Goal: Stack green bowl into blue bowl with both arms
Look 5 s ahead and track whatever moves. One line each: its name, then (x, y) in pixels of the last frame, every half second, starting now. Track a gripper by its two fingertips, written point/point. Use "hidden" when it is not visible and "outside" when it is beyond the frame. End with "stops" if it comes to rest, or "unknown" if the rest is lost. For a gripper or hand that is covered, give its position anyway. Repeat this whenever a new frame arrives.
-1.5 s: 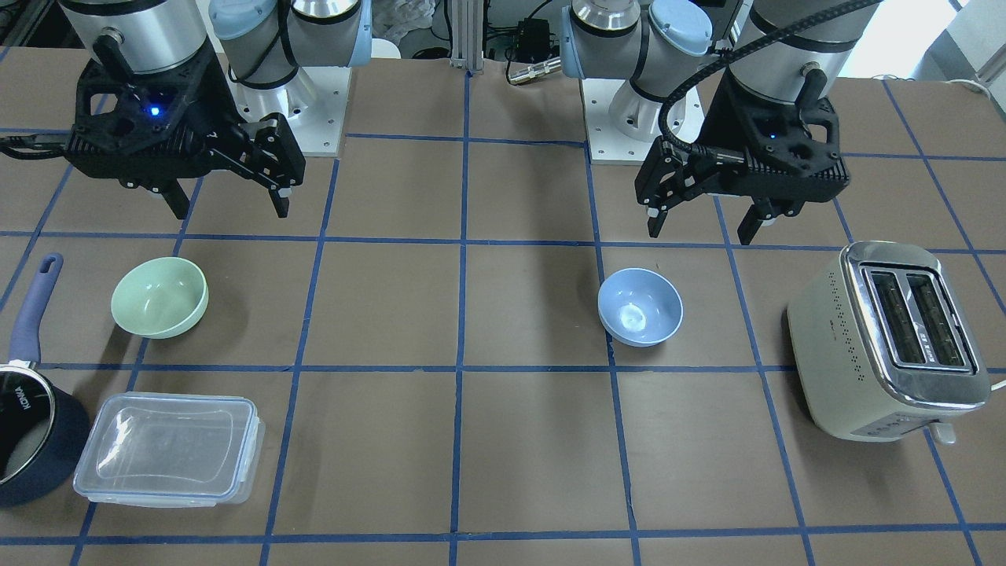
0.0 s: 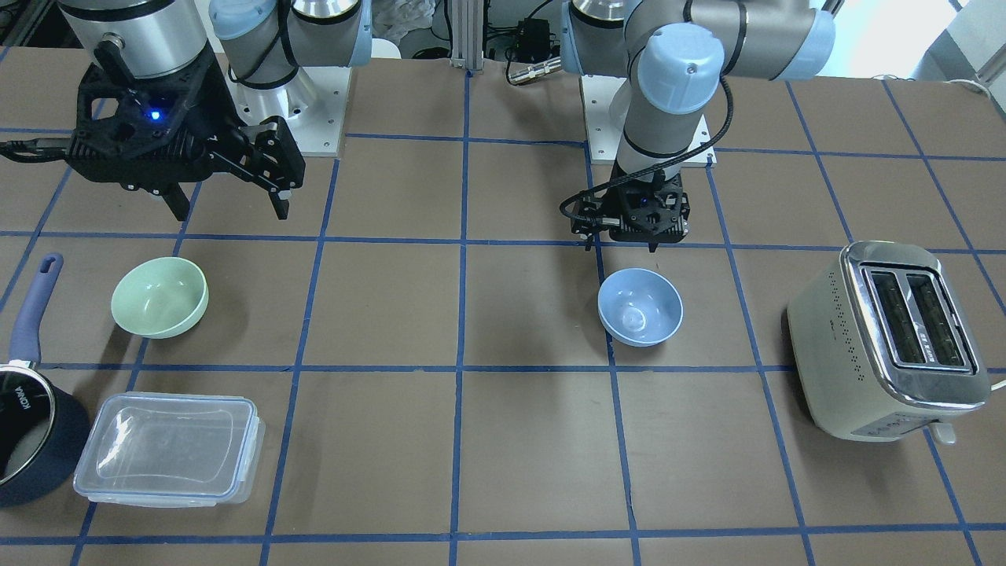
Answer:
green bowl: (159, 297) (159, 297) (159, 297) (159, 297) (159, 297) (160, 297) (163, 296) (167, 296) (182, 306) (260, 313) (350, 319)
blue bowl: (640, 307) (640, 307) (638, 308) (623, 315) (556, 325) (507, 333) (475, 339) (443, 344) stops
robot's left gripper: (648, 249)/(590, 248) (629, 281)/(574, 281) (617, 310)/(573, 310) (595, 319)/(590, 319) (536, 335)/(532, 335) (446, 343)/(443, 343) (423, 345)/(418, 346) (494, 334)/(435, 332) (623, 272)/(546, 270) (739, 228)/(658, 229) (746, 228)/(666, 228)
robot's right gripper: (282, 214)/(191, 215) (277, 218)/(187, 219) (260, 222)/(171, 220) (179, 244)/(94, 238) (124, 276)/(48, 278) (131, 294)/(66, 297) (154, 294)/(98, 297) (133, 295)/(124, 296) (136, 303)/(133, 303) (223, 313)/(220, 313) (346, 305)/(343, 305)

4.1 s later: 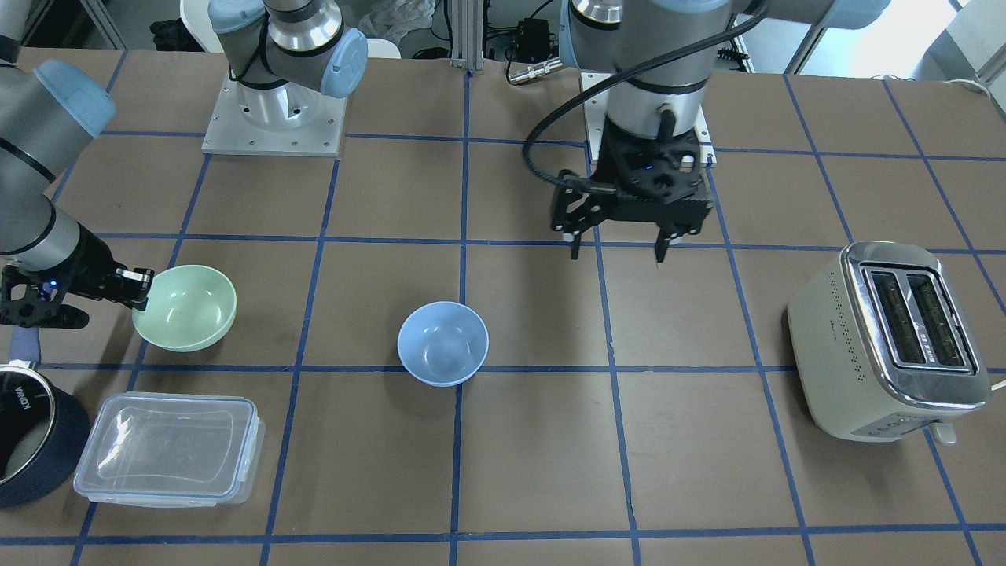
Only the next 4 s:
green bowl: (184, 308) (274, 314) (364, 320) (438, 328) (442, 340) stops
robot's left gripper: (648, 261)/(571, 259) (744, 226)/(663, 228) stops
robot's right gripper: (143, 305)/(140, 305) (244, 314)/(241, 313) (358, 306)/(355, 305) (398, 321)/(395, 321) (407, 332)/(379, 330) (372, 308)/(302, 302) (275, 233)/(190, 234) (243, 183)/(160, 184) (244, 187)/(161, 185)

